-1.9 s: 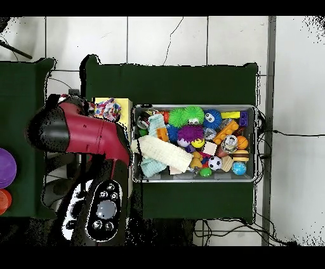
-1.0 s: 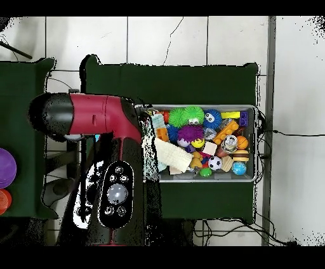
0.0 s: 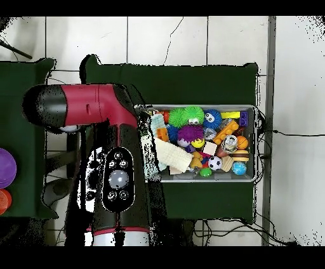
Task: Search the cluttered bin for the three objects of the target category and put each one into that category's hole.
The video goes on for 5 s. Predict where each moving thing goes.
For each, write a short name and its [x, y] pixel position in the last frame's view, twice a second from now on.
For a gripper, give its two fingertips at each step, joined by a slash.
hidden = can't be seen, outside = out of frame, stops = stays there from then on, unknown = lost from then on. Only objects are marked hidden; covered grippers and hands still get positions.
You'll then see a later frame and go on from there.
gripper: [89, 108]/[89, 108] [87, 99]/[87, 99] [87, 98]/[87, 98] [94, 98]/[94, 98] [100, 96]/[100, 96] [96, 97]/[96, 97] [96, 94]/[96, 94] [104, 90]/[104, 90] [109, 88]/[109, 88] [111, 82]/[111, 82] [111, 81]/[111, 81]

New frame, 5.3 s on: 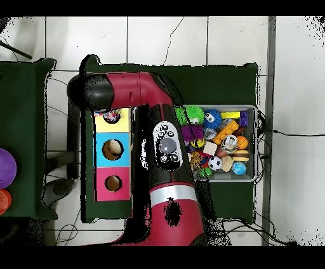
gripper: [112, 86]/[112, 86] [112, 91]/[112, 91] [105, 96]/[105, 96] [99, 97]/[99, 97] [100, 96]/[100, 96] [100, 95]/[100, 95] [102, 95]/[102, 95] [105, 94]/[105, 94] [107, 93]/[107, 93] [106, 95]/[106, 95] [107, 97]/[107, 97]

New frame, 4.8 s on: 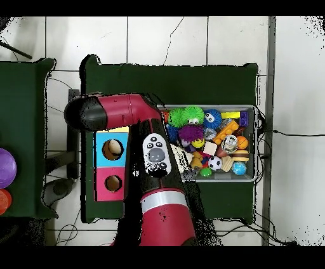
gripper: [107, 97]/[107, 97] [107, 97]/[107, 97] [107, 98]/[107, 98] [107, 98]/[107, 98] [107, 99]/[107, 99] [103, 101]/[103, 101] [100, 103]/[100, 103] [106, 106]/[106, 106] [118, 104]/[118, 104] stops

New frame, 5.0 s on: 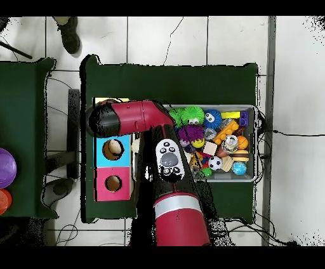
gripper: [118, 104]/[118, 104] [113, 108]/[113, 108] [111, 111]/[111, 111] [111, 110]/[111, 110] [113, 112]/[113, 112] stops

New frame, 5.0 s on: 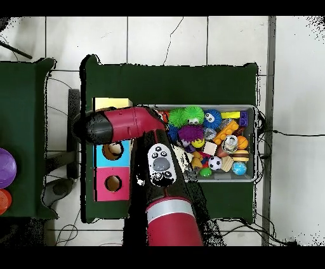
gripper: [113, 114]/[113, 114] [111, 113]/[111, 113] [108, 111]/[108, 111] [108, 111]/[108, 111] [106, 111]/[106, 111] [103, 113]/[103, 113] [104, 119]/[104, 119] [104, 120]/[104, 120] [106, 123]/[106, 123] stops

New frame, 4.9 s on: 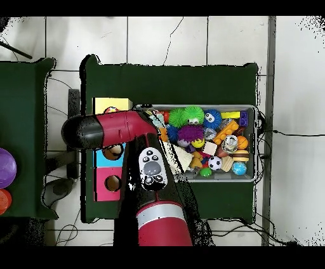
gripper: [106, 124]/[106, 124] [106, 123]/[106, 123] [109, 123]/[109, 123] [114, 123]/[114, 123] [113, 123]/[113, 123] [114, 122]/[114, 122] [120, 122]/[120, 122] [121, 124]/[121, 124] [119, 119]/[119, 119] [125, 109]/[125, 109] [142, 98]/[142, 98]

